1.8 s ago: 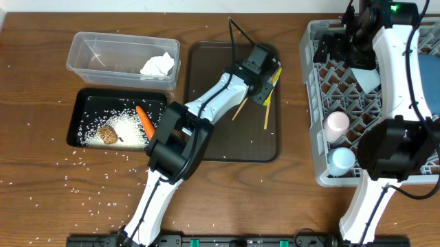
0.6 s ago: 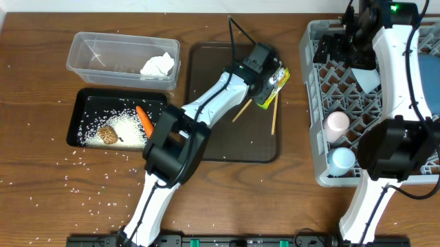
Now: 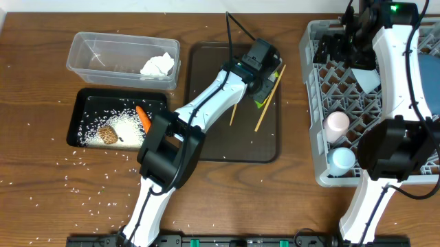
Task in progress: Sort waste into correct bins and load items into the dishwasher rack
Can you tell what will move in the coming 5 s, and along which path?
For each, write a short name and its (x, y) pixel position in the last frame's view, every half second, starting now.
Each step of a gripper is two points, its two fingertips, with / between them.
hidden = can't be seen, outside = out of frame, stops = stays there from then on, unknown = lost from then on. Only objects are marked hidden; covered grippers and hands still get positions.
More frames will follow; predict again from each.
yellow snack wrapper: (267, 89) (269, 87) (269, 87) (269, 87) hidden hidden hidden hidden (152, 65) stops
left gripper: (258, 80)/(267, 86) (256, 78)/(268, 88) (251, 76)/(269, 90) (245, 72)/(273, 94) (251, 79)/(275, 99) (232, 72)/(251, 86) (196, 57)/(211, 65) (161, 42)/(170, 43) (139, 52)/(165, 51) (131, 58)/(167, 57) (132, 58)/(171, 58)
right gripper: (317, 56)/(355, 62) (317, 56)/(355, 62) (317, 56)/(355, 62) (317, 56)/(355, 62) (317, 57)/(355, 62) (317, 58)/(355, 62) (317, 58)/(354, 62) (316, 58)/(354, 62) (316, 58)/(354, 62) (295, 56)/(332, 60) (263, 65)/(294, 66)

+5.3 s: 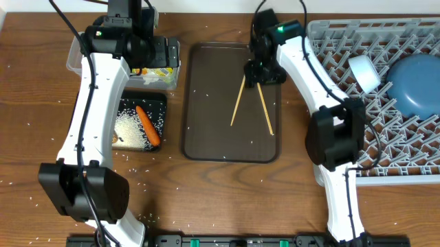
wooden chopstick: (263, 100) (263, 100) (262, 102) (267, 95) (302, 58) (339, 48) (327, 64) (322, 74) (322, 81) stops
right gripper: (248, 81)/(271, 80) (255, 98)/(270, 95) (257, 99)/(265, 97) (264, 93)/(269, 92) (299, 62)/(305, 62) (336, 48)/(343, 48) (327, 50)/(342, 49) (291, 64)/(309, 61) (236, 86)/(256, 81) (231, 90)/(247, 86) (238, 89)/(245, 88)

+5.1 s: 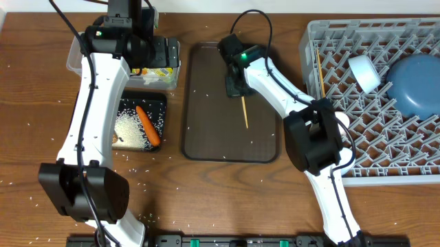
wooden chopstick: (243, 93) (269, 83) (295, 78) (284, 93) (284, 93) (284, 93) (284, 93) (284, 93) (284, 93) (285, 93) (292, 84)
right gripper: (239, 89)/(244, 89) (273, 72)/(278, 71) (325, 47)/(331, 46) (317, 58)/(326, 58) (279, 72)/(294, 72) (278, 77)/(292, 77) (279, 77)/(292, 77) (279, 76)/(291, 76) (279, 76)/(290, 76) (281, 78)/(288, 78) (289, 69)/(294, 69)

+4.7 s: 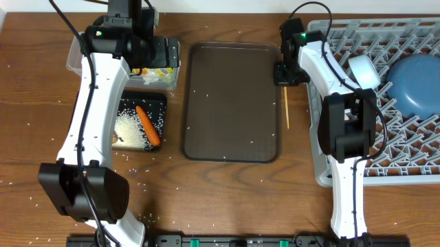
wooden chopstick: (285, 93) (297, 78) (347, 51) (337, 57) (326, 73) (320, 80) stops
right gripper: (282, 78)/(287, 78) (294, 63)/(299, 63) (344, 42)/(350, 42) (333, 46)/(342, 45) (326, 46)/(352, 46) (346, 38)/(389, 38) (398, 49)/(438, 48) (399, 87)/(432, 83) (346, 102)/(409, 91) (318, 136)/(364, 133) (317, 138)/(362, 135)

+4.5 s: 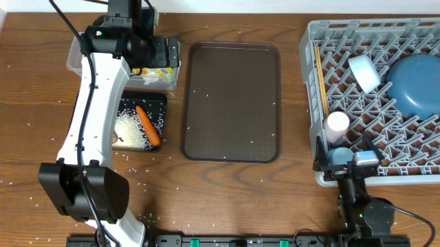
left gripper: (135, 59)/(175, 59) (135, 57)/(175, 58) (134, 56)/(175, 56) (134, 54)/(175, 55) (120, 95)/(166, 101) (123, 128)/(164, 134) (121, 137)/(162, 141) (115, 138)/(157, 140) stops

